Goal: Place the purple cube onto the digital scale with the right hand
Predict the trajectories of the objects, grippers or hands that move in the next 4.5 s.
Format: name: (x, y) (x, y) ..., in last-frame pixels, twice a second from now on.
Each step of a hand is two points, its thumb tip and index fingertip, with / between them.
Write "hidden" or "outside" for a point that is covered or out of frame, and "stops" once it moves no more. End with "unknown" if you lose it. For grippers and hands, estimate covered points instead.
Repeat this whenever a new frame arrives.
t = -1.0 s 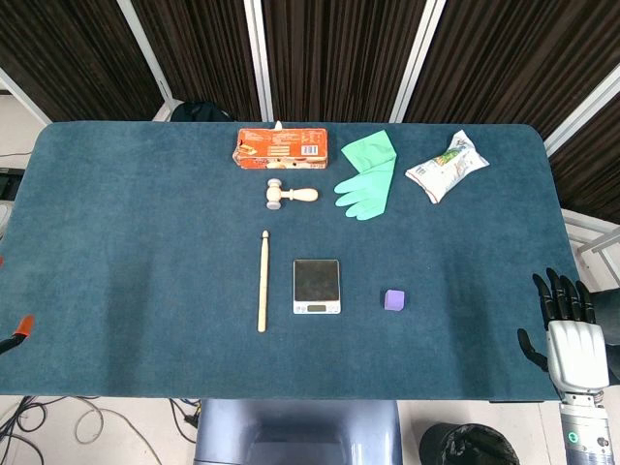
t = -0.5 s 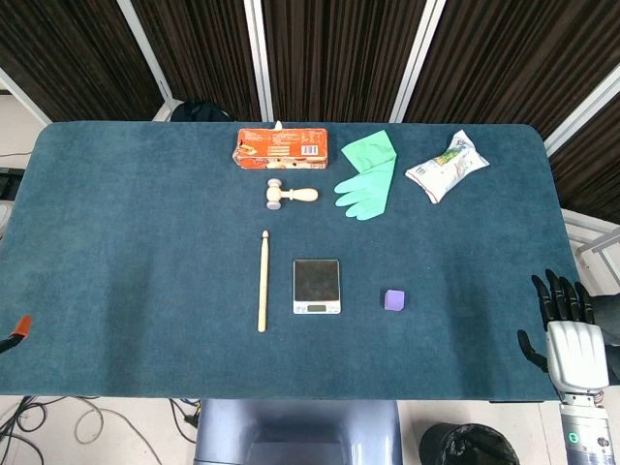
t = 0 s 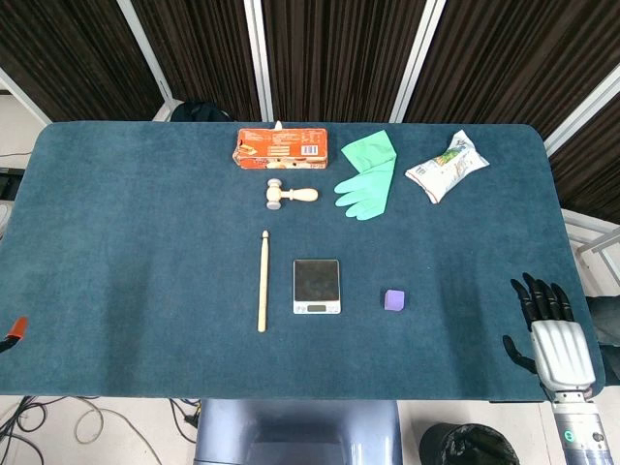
purple cube: (394, 300) (394, 300) (394, 300) (394, 300) (394, 300) (392, 298) (376, 290) (349, 282) (333, 281) (326, 281)
right robot hand: (506, 337)/(512, 281) (444, 322)/(433, 266) (388, 319)/(374, 270) (388, 314)/(377, 273) (396, 311)/(389, 281) (395, 308)/(391, 285) (378, 300)/(375, 278) (352, 294)/(347, 266) (337, 294)/(327, 254) (339, 294)/(322, 241)

